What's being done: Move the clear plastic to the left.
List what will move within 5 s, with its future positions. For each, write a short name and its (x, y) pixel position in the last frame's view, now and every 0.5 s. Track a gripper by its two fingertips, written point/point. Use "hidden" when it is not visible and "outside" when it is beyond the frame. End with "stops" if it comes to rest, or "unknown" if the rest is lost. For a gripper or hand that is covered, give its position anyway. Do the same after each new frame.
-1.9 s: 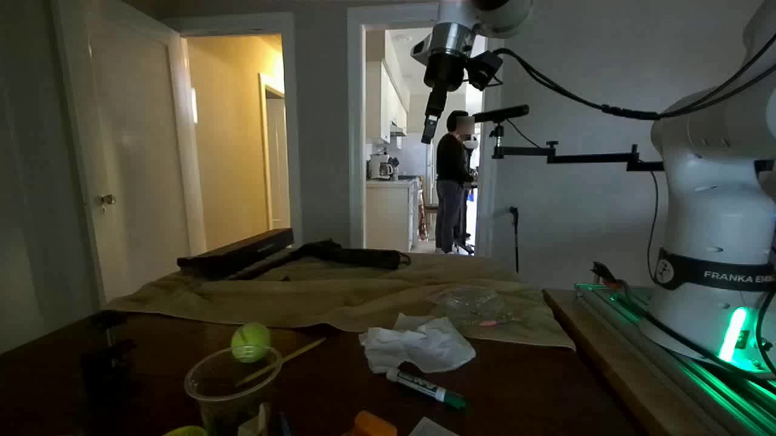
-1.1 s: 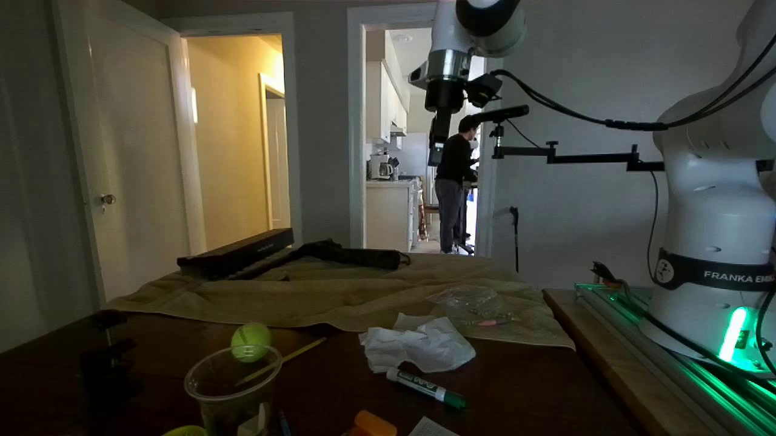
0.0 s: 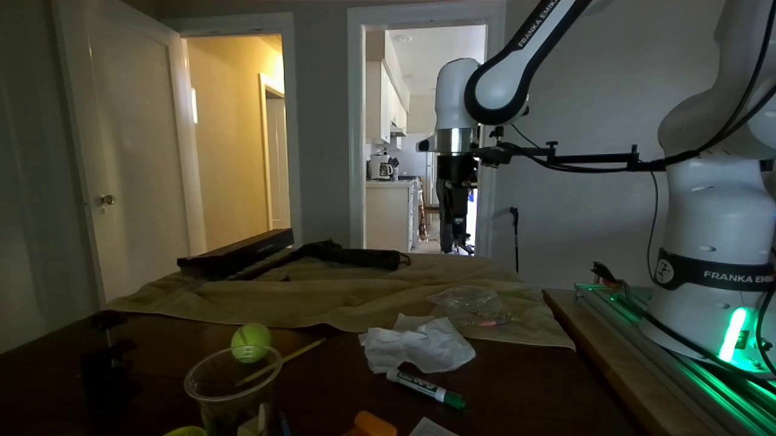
clear plastic bag: (472, 308) (472, 308) (472, 308) (472, 308) (472, 308) (471, 306) (470, 304) (463, 290) (448, 269) (430, 250) (407, 233)
gripper: (448, 224)/(456, 234) (454, 245)/(463, 256) (459, 265)/(468, 277) (455, 279)/(465, 292) (449, 285)/(458, 296) (452, 290)/(456, 295) (458, 292)/(458, 292) (463, 283)/(463, 283) (449, 256)/(449, 256) (419, 216)/(419, 216) (397, 197)/(397, 197)

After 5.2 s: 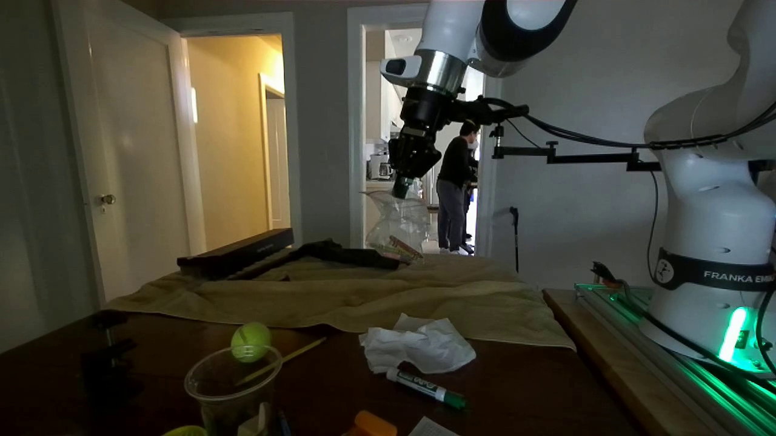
clear plastic bag: (398, 226) (368, 227) (313, 247) (284, 280) (262, 304) (252, 312) (241, 321) (234, 332) (231, 345) (227, 358) (202, 364)
gripper: (397, 197)/(397, 197) (370, 194)/(370, 194) (315, 214)/(315, 214) (276, 247)/(276, 247) (255, 274)/(255, 274) (239, 266)/(239, 266) (238, 282)/(238, 282) (224, 311)/(224, 312) (218, 324)/(218, 325) (227, 327)/(228, 328) (213, 281)/(229, 303)

